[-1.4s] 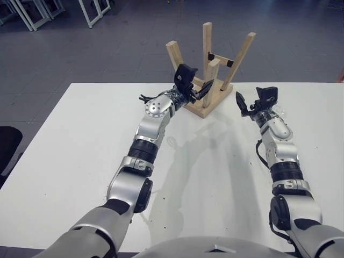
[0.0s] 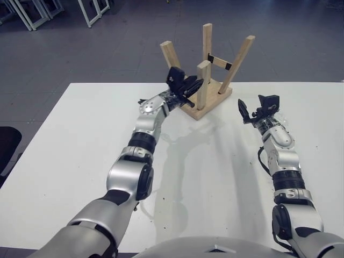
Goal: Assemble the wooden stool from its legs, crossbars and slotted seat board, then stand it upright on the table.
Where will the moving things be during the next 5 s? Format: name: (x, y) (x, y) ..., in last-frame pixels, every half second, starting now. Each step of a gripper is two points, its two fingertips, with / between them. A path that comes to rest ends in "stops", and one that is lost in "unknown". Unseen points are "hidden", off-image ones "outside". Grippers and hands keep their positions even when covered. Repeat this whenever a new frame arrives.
wooden stool: (204, 81) (188, 133) (182, 134) (194, 140) (209, 147) (215, 142) (215, 142) (215, 142) (213, 141) (211, 117) (206, 82)
left gripper: (197, 76)/(204, 80) (144, 138)/(147, 147) (135, 140)/(137, 150) (140, 128)/(142, 136) (147, 112)/(150, 119) (159, 95)/(161, 103) (158, 131)/(160, 139) (167, 145)/(169, 161) (173, 154)/(174, 168) (169, 121)/(172, 124) (162, 63)/(164, 62)
right gripper: (239, 99)/(259, 95) (246, 122)/(258, 112) (244, 134)/(247, 118) (250, 119)/(246, 109) (252, 101)/(246, 102) (240, 101)/(238, 110) (263, 113)/(258, 120) (258, 162)/(258, 146) (249, 174)/(251, 157) (241, 129)/(243, 126) (239, 65)/(239, 74)

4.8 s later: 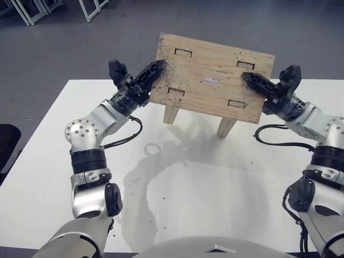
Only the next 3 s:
wooden stool: (210, 83) (202, 79) (201, 80) (200, 82) (201, 83) stops
left gripper: (162, 66)/(166, 60) (162, 59)/(162, 67) (144, 30)/(164, 33) (126, 0)/(166, 0) (137, 47)/(167, 48) (149, 93)/(169, 96) (155, 121)/(170, 125)
right gripper: (241, 74)/(242, 81) (235, 52)/(234, 63) (220, 42)/(232, 46) (205, 32)/(230, 28) (219, 70)/(243, 66) (232, 108)/(257, 104) (241, 130)/(265, 126)

